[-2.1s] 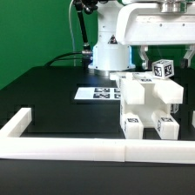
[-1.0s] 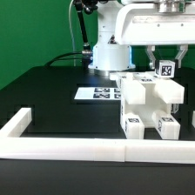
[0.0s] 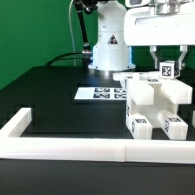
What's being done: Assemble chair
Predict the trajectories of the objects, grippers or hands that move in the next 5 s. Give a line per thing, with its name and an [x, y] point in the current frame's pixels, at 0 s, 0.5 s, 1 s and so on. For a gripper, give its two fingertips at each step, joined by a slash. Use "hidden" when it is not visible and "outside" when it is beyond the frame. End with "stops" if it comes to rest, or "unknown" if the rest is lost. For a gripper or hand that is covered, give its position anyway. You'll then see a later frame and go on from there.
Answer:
gripper: [163, 68]/[177, 69] [156, 68]/[186, 69] [157, 69]/[189, 68] [158, 69]/[186, 68] [156, 70]/[177, 68] [162, 69]/[172, 68] [161, 68]/[175, 68] [161, 69]/[176, 69] [157, 68]/[183, 69] [155, 67]/[188, 66] [156, 68]/[185, 66]

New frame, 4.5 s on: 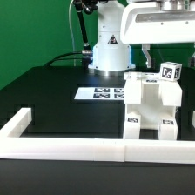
white chair assembly: [151, 104] [151, 104] [151, 104] [152, 104] [152, 104] [153, 105] [154, 105] stops
gripper: [155, 67]/[188, 66] [156, 68]/[185, 66] [157, 68]/[180, 66] [163, 67]/[174, 67] [162, 67]/[175, 67] [164, 68]/[179, 68] [167, 68]/[181, 68] [166, 68]/[185, 68] [160, 68]/[193, 68] [162, 68]/[193, 67] [163, 68]/[190, 67]

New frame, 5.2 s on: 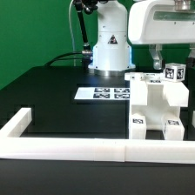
gripper: [163, 68]/[188, 67] [170, 68]/[181, 67] [167, 67]/[182, 67] [168, 68]/[183, 68] [170, 68]/[184, 68] [162, 68]/[193, 68] [165, 69]/outside [166, 69]/outside [165, 69]/[187, 68] [168, 69]/[182, 68] [168, 68]/[182, 68]

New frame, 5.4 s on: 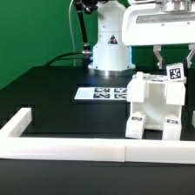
white chair assembly: [156, 105] [155, 102] [157, 98] [157, 98] [158, 98] [159, 98] [161, 103] stops
gripper: [167, 68]/[182, 68] [162, 68]/[188, 68] [158, 68]/[192, 67] [153, 62]/[186, 60] [142, 61]/[175, 59] [141, 68]/[175, 68] [141, 79]/[176, 79] [147, 85]/[183, 85] [153, 75]/[189, 75] [164, 65]/outside [170, 62]/outside

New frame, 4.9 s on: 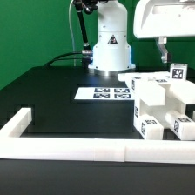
white chair assembly: [162, 104] [162, 104] [162, 104] [162, 104] [162, 104] [162, 104] [162, 104] [162, 104] [161, 104] [158, 103] [158, 104]
gripper: [171, 62]/outside [173, 62]/outside [172, 61]/outside [175, 66]/[193, 58] [175, 67]/[186, 58] [173, 75]/[182, 66] [173, 74]/[179, 69] [172, 73]/[179, 70] [171, 72]/[184, 72] [169, 71]/[184, 73] [161, 71]/[191, 73]

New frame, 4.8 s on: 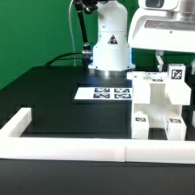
white chair assembly: [158, 104] [158, 104] [158, 104] [158, 104] [158, 104] [158, 104] [155, 103] [152, 101] [152, 101] [152, 100] [151, 101]
white cube nut with tags: [176, 73] [176, 73] [176, 73] [176, 73] [176, 73] [176, 73] [174, 73] [172, 73] [172, 72] [173, 72] [170, 73]
gripper: [169, 71]/[184, 73] [161, 72]/[191, 72] [163, 75]/[185, 70] [166, 76]/[175, 68] [174, 77]/[174, 67] [173, 74]/[173, 70] [168, 74]/[172, 70] [164, 72]/[175, 71] [159, 72]/[179, 71] [154, 74]/[173, 69] [148, 77]/[158, 68]

